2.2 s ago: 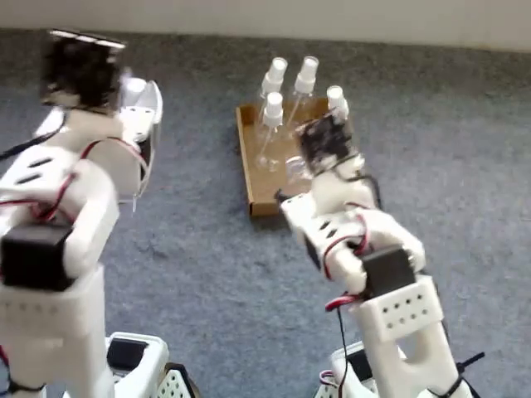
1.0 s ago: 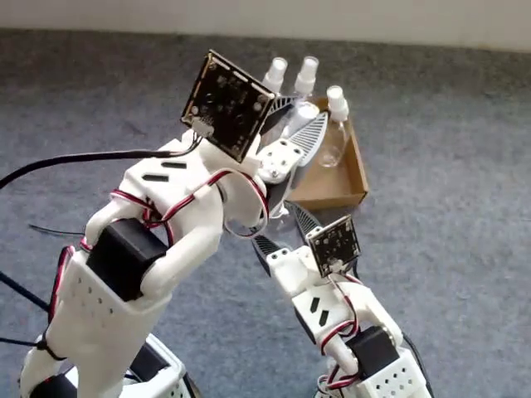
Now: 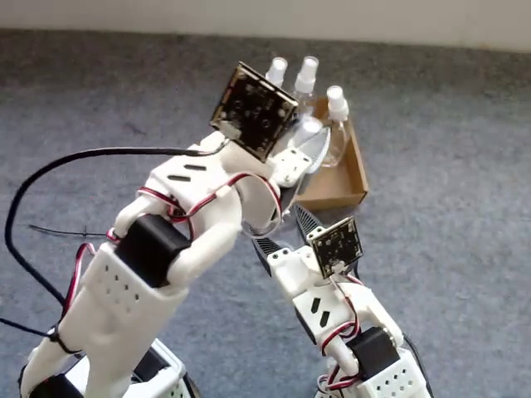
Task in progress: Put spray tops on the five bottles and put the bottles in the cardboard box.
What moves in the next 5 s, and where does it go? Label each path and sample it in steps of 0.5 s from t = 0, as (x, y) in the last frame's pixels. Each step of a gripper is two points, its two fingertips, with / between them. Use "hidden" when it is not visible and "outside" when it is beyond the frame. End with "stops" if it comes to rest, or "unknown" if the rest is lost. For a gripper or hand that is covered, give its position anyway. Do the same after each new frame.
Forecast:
clear plastic bottle: (276, 229) (276, 229) (276, 229) (276, 229) (276, 229) (309, 198) (330, 172) (326, 162) (322, 160) (320, 166) (322, 167)
white spray top: (303, 137) (278, 187) (277, 188) (277, 188) (276, 188) (319, 164) (344, 143) (336, 129) (330, 127) (328, 135) (333, 135)
left gripper: (305, 114)/(329, 127) (280, 170)/(304, 182) (270, 171)/(299, 186) (261, 171)/(293, 189) (251, 171)/(287, 191) (163, 130)/(204, 143) (159, 172)/(190, 177) (162, 171)/(191, 175) stops
right gripper: (251, 231)/(290, 202) (252, 232)/(290, 204) (253, 232)/(290, 204) (253, 232)/(290, 204) (253, 232)/(290, 204) (283, 181)/(329, 172) (308, 143)/(357, 146) (304, 137)/(347, 135) (301, 139)/(339, 134) (300, 147)/(337, 143) (303, 147)/(341, 144)

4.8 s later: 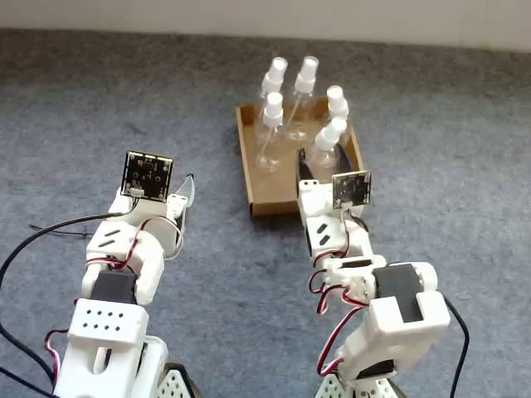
white spray top: (329, 135) (339, 136) (336, 134) (336, 130) (337, 146) (333, 145) stops
left gripper: (164, 170)/(192, 174) (164, 170)/(192, 174) (164, 170)/(192, 174) (164, 170)/(192, 174) (164, 170)/(192, 174) (164, 170)/(192, 174) (164, 170)/(192, 174) (164, 170)/(192, 174) (144, 172)/(171, 175) (121, 188)/(146, 184) (111, 221)/(134, 219)
right gripper: (301, 148)/(339, 143) (305, 147)/(345, 145) (304, 148)/(344, 142) (305, 144)/(345, 138) (306, 142)/(366, 133) (308, 122)/(371, 113) (311, 101)/(375, 94) (318, 119)/(353, 114) (337, 173)/(349, 170) (345, 232)/(358, 228) (343, 273)/(358, 267)

